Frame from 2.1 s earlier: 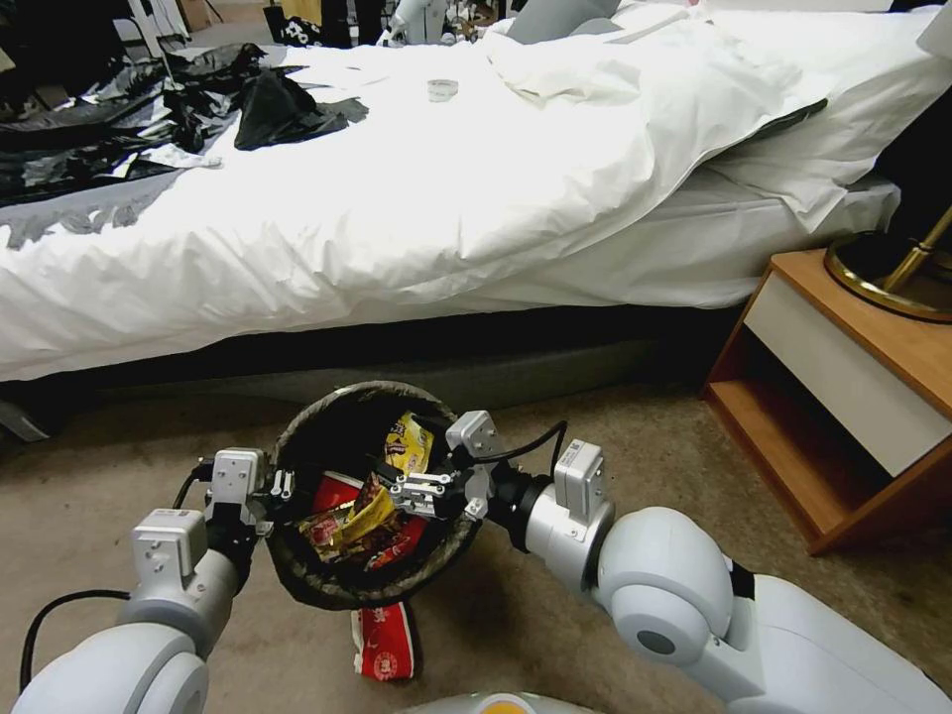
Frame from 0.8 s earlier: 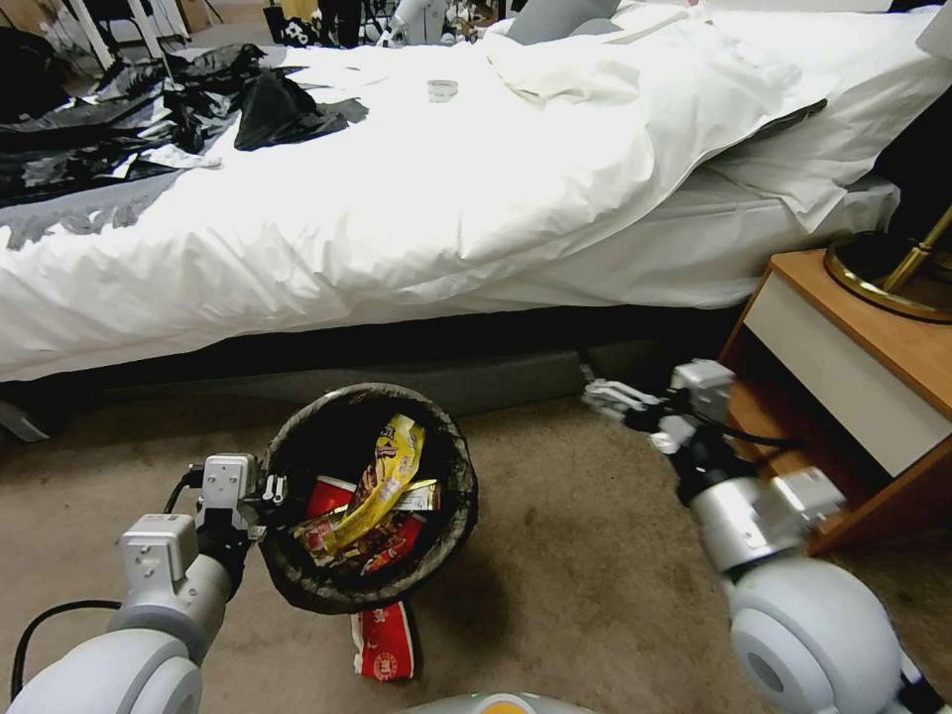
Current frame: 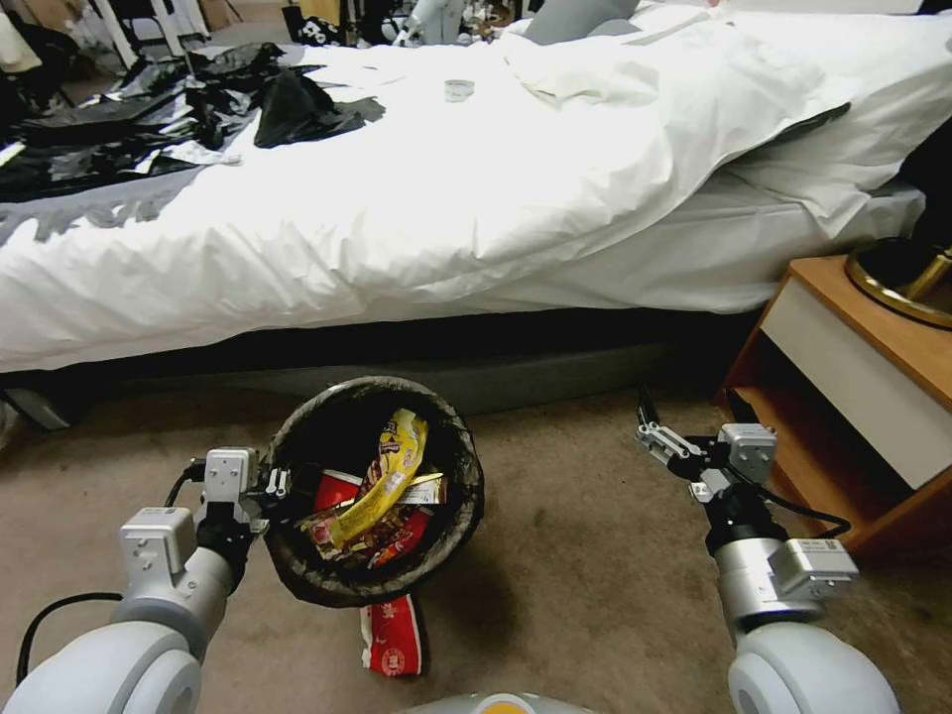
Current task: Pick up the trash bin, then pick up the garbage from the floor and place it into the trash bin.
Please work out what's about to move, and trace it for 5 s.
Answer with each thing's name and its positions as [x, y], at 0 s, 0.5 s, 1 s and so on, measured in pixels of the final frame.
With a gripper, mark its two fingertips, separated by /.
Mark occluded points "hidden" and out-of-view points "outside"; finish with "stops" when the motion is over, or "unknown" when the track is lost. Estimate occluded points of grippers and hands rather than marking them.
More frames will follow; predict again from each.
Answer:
flattened red and white paper cup: [391, 623] [418, 611] [442, 605] [468, 601] [499, 602] [526, 606] [552, 610] [551, 605] [550, 599] stops
yellow snack wrapper: [381, 479] [385, 472] [381, 474] [375, 488] [374, 489] [372, 488] stops
robot's right gripper: [728, 389]/[644, 387] [729, 399]/[646, 397] [724, 404]/[642, 400] [724, 406]/[642, 401] [724, 405]/[643, 400] [724, 404]/[643, 399] [723, 407]/[642, 401] [715, 409]/[635, 403] [712, 409]/[634, 403] [667, 438]/[596, 433] [604, 504]/[545, 503]

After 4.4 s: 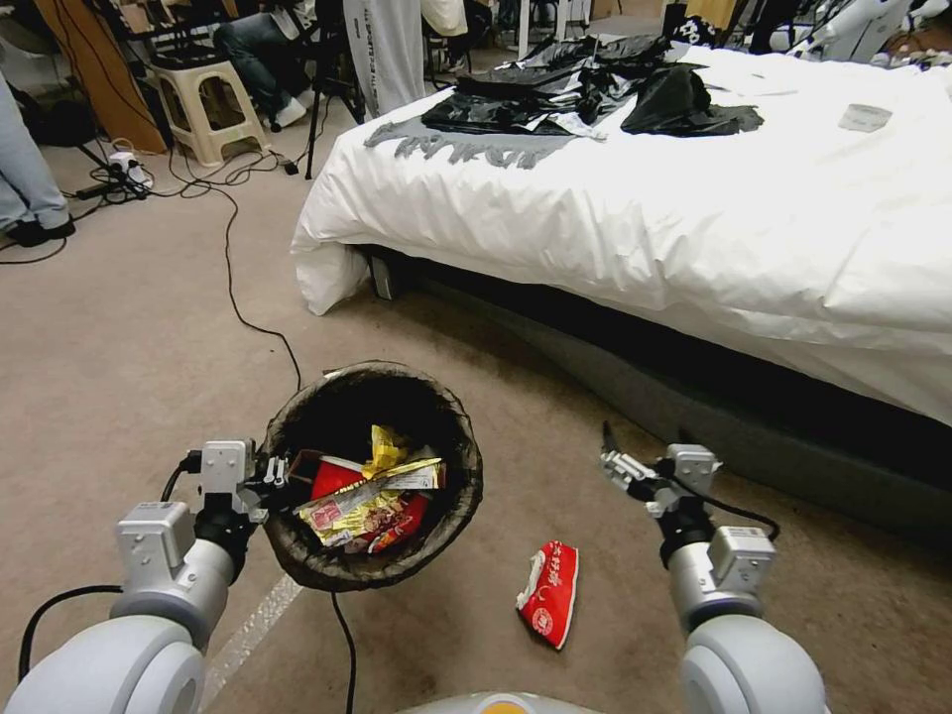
round trash bin with black liner: [372, 476] [372, 481] [373, 486] [374, 489] [374, 488] [370, 489] stops
flattened red and white paper cup: [549, 595] [549, 595] [549, 595] [549, 595] [549, 595] [549, 595] [549, 595] [549, 595] [545, 589] [535, 586] [533, 582]
yellow snack wrapper: [367, 486] [367, 492] [367, 497] [368, 499] [369, 497] [364, 499] stops
robot's left gripper: [283, 433]/[284, 433] [283, 437]/[284, 437] [287, 441]/[288, 441] [288, 443]/[289, 443] [287, 442]/[288, 442] [283, 444]/[284, 444] stops
robot's right gripper: [683, 427]/[610, 422] [607, 490]/[546, 490] [597, 547]/[542, 536] [595, 563]/[543, 549] [587, 537]/[538, 519] [570, 542]/[523, 522] [570, 553]/[524, 529] [566, 559]/[521, 534] [560, 566]/[517, 542] [545, 564]/[525, 553] [537, 552]/[537, 552]

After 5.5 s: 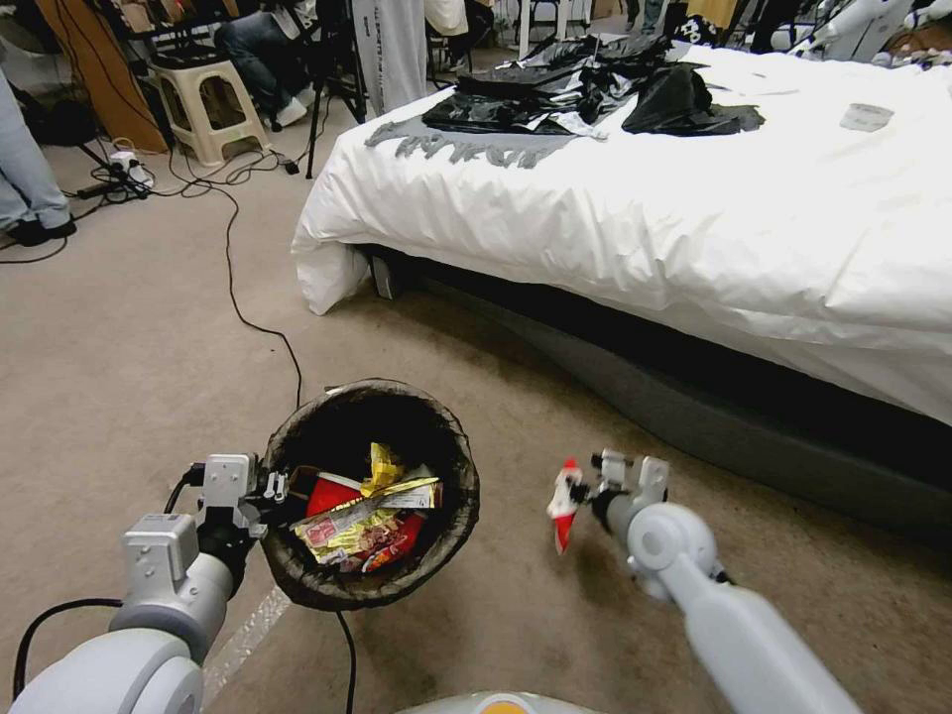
flattened red and white paper cup: [565, 504] [553, 388] [438, 389] [357, 420] [359, 471] [361, 522] [360, 532] [361, 530] [361, 528] [354, 534] [357, 535]
robot's right gripper: [571, 477]/[571, 477] [548, 358]/[548, 358] [432, 322]/[432, 322] [343, 401]/[343, 401] [356, 448]/[353, 450] [365, 443]/[324, 472] [406, 367]/[329, 415] [577, 279]/[502, 306] [729, 351]/[641, 363] [747, 398]/[656, 406] [764, 398]/[671, 403]

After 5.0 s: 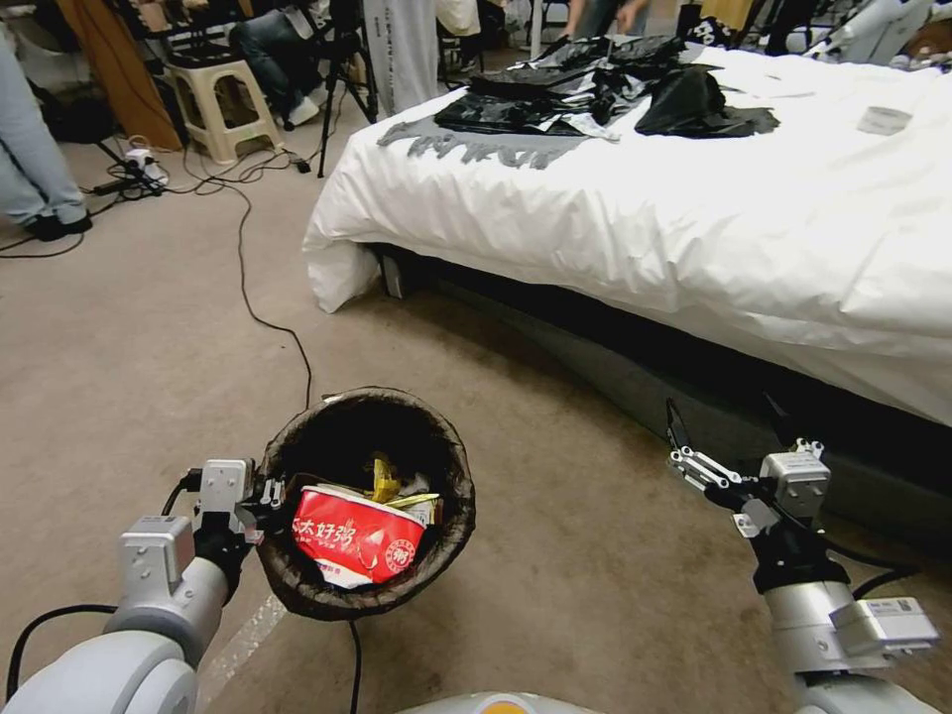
round trash bin with black liner: [366, 504] [364, 509] [363, 507] [363, 506] [363, 506] [363, 506] [364, 506] [361, 501] [365, 502] [371, 518] [372, 539]
flattened red and white paper cup: [357, 535] [355, 540] [353, 540] [353, 538] [353, 538] [353, 538] [353, 538] [354, 534] [364, 533] [370, 546] [369, 564]
yellow snack wrapper: [364, 515] [363, 519] [360, 518] [360, 516] [360, 516] [360, 516] [361, 516] [361, 513] [369, 514] [374, 528] [374, 546]
robot's left gripper: [279, 456]/[280, 456] [278, 461]/[279, 461] [276, 461]/[277, 461] [276, 460]/[277, 460] [276, 460]/[277, 460] [276, 460]/[277, 460] [275, 460]/[277, 460] [267, 471]/[268, 471] [273, 471]/[274, 471] [287, 500]/[288, 500] [290, 519]/[291, 518]
robot's right gripper: [764, 398]/[671, 403] [746, 400]/[657, 406] [740, 400]/[653, 405] [739, 400]/[652, 405] [736, 400]/[649, 404] [736, 397]/[650, 399] [739, 397]/[652, 397] [734, 402]/[649, 399] [735, 405]/[650, 401] stops

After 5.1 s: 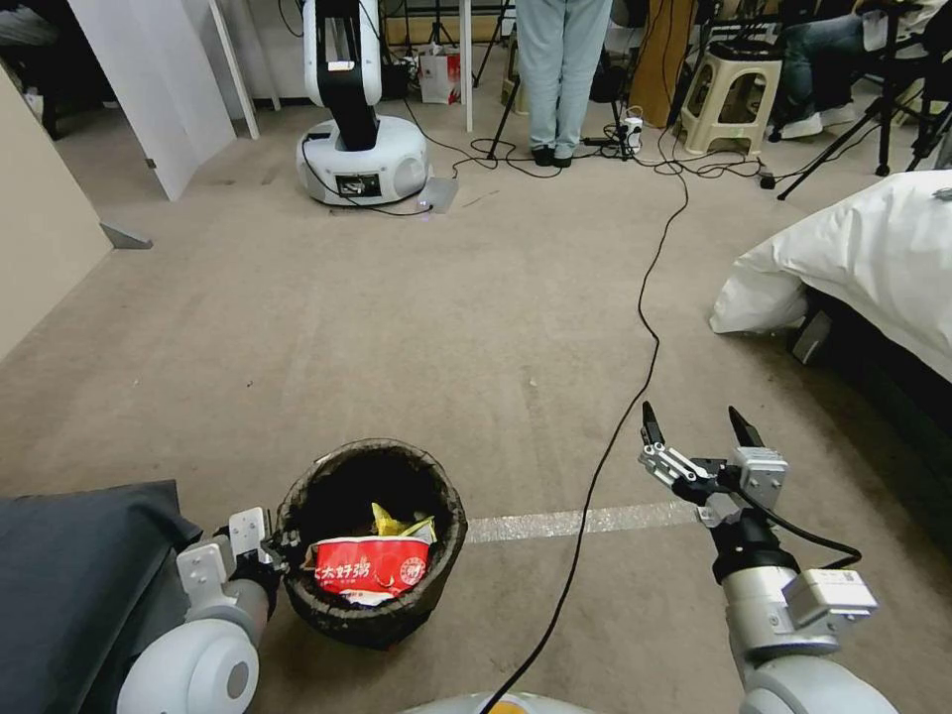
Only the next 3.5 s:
robot's left gripper: [291, 523]/[292, 523] [289, 534]/[290, 533] [289, 535]/[295, 533] [270, 535]/[318, 521] [229, 506]/[304, 486] [188, 444]/[275, 428] [132, 412]/[243, 400] [130, 425]/[244, 414]
robot's right gripper: [731, 411]/[648, 406] [730, 411]/[647, 406] [726, 410]/[644, 405] [721, 410]/[639, 406] [718, 410]/[637, 406] [729, 403]/[645, 400] [750, 405]/[658, 406] [768, 406]/[671, 406]

